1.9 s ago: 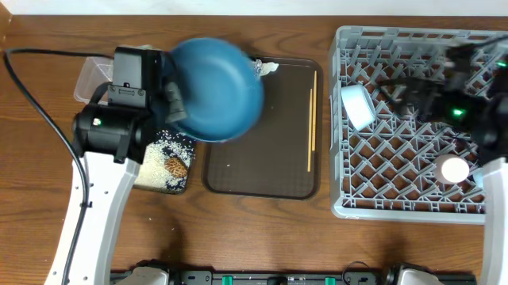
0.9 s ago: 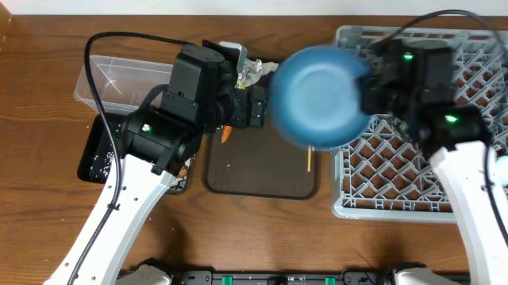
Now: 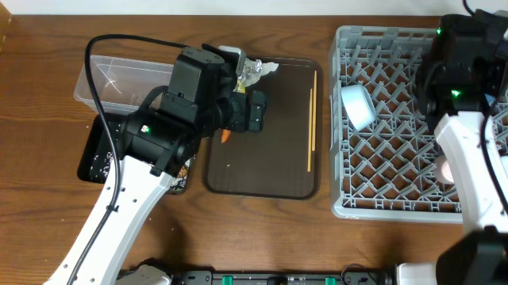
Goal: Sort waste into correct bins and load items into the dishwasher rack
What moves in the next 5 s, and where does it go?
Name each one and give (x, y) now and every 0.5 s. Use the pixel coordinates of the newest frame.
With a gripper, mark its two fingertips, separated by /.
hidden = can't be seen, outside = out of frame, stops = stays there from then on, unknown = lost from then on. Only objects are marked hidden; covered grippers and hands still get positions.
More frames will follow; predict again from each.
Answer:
blue plate: (467, 71) (468, 74) (460, 76) (451, 78) (442, 79) stops
carrot: (230, 119) (230, 119) (230, 119) (230, 119) (230, 119) (230, 119) (230, 119) (230, 119) (223, 132) (181, 145) (165, 154)
robot's left gripper: (223, 94)/(266, 103) (223, 96)/(266, 104) (222, 98)/(265, 107) (222, 98)/(265, 107) (222, 97)/(265, 107) (216, 112)/(251, 121) (228, 116)/(251, 123) (223, 121)/(234, 124) (221, 138)/(224, 138) (182, 148)/(186, 148) (155, 157)/(167, 153)
robot's right gripper: outside (494, 60)/(494, 60) (421, 75)/(458, 51) (383, 71)/(418, 48) (370, 70)/(418, 57) (314, 88)/(354, 86) (314, 98)/(353, 100) stops

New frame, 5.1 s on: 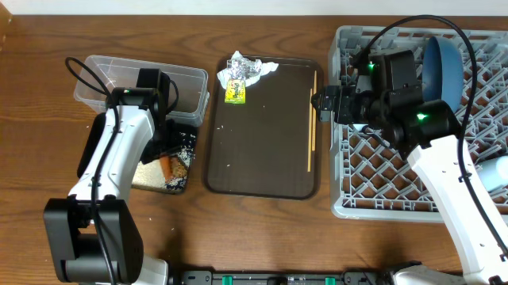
yellow foil wrapper: (237, 81) (237, 81) (237, 81) (238, 82) (238, 79) (237, 73) hidden hidden hidden hidden (138, 92)
robot's left gripper: (153, 158)/(169, 152) (164, 115)/(184, 110) (220, 58)/(245, 65) (233, 65)/(256, 73) (242, 82)/(242, 83) (232, 67)/(233, 67) (172, 76)/(173, 76) (164, 73)/(189, 76) (177, 61)/(178, 61) (177, 96)/(178, 96) (207, 51)/(223, 54)

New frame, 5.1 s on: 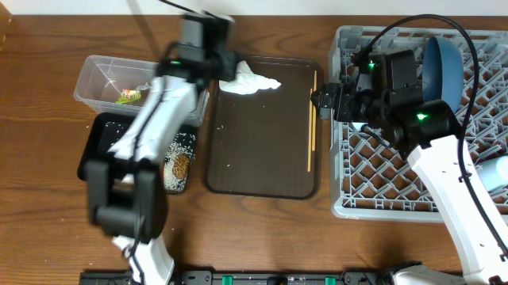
crumpled white napkin: (247, 79) (251, 80) (244, 78) (192, 76) (172, 90) (168, 97) stops
wooden chopstick: (310, 130) (310, 130) (310, 130) (310, 130) (310, 130) (310, 130) (310, 130) (310, 130) (305, 130) (331, 116) (364, 98)
robot's left gripper: (221, 56)/(243, 62) (249, 84)/(262, 91) (246, 90)/(246, 90) (184, 79)/(185, 79) (155, 79)/(185, 82) (152, 86)/(197, 91) (153, 90)/(197, 95) stops
robot's right gripper: (315, 96)/(354, 100) (315, 99)/(354, 102) (315, 99)/(354, 103) (315, 99)/(354, 103) (308, 103)/(347, 105) (290, 121)/(309, 121) (294, 123)/(310, 126) (300, 124)/(312, 127) (302, 128)/(307, 129) (304, 129)/(304, 129) (334, 95)/(334, 95)

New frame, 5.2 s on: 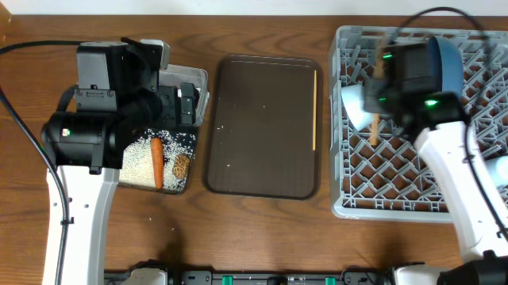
wooden chopstick: (378, 91) (402, 108) (379, 124) hidden (379, 124) stops
wooden chopstick: (314, 111) (314, 111) (314, 111) (314, 111) (314, 111) (315, 111) (316, 113) (302, 113) (302, 114) (312, 100) (368, 92)
robot's right gripper: (381, 91)/(381, 91) (401, 104)/(401, 104) (368, 90)/(386, 91) (300, 96)/(319, 97) (302, 106)/(314, 107) (302, 112)/(312, 113) (300, 114)/(314, 115) (302, 110)/(315, 111) (304, 115)/(304, 115) (308, 91)/(308, 91) (393, 82)/(393, 82)

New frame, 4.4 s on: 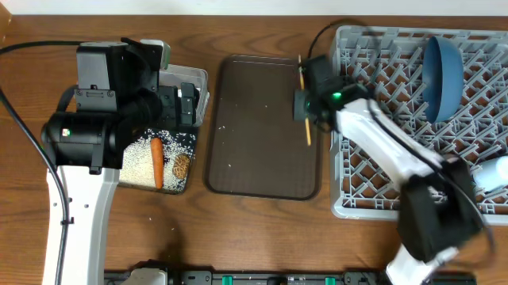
wooden chopstick: (304, 101) (360, 93) (400, 92) (393, 110) hidden hidden hidden (391, 116) stops
robot's right gripper: (306, 100)/(306, 100) (383, 80)/(383, 80) (399, 97)/(399, 97) (366, 72)/(399, 72) (293, 38)/(333, 29) (292, 40)/(334, 32) (299, 67)/(341, 57) (306, 97)/(347, 82) (354, 137)/(405, 114) (385, 161)/(442, 147) (369, 167)/(416, 160)

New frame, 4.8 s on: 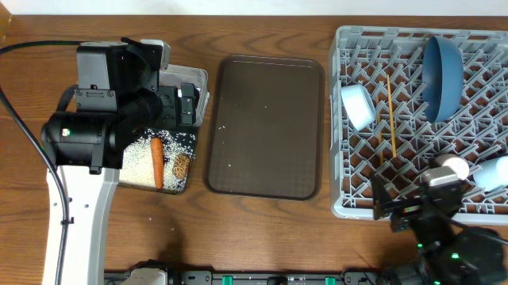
robot's left gripper: (153, 90)/(198, 95) (153, 90)/(198, 95) (153, 90)/(198, 95) (153, 90)/(198, 95) (145, 99)/(192, 106) (153, 133)/(199, 149) (161, 154)/(203, 169) (166, 157)/(206, 171) stops
robot's right gripper: (371, 172)/(422, 160) (369, 161)/(414, 158) stops

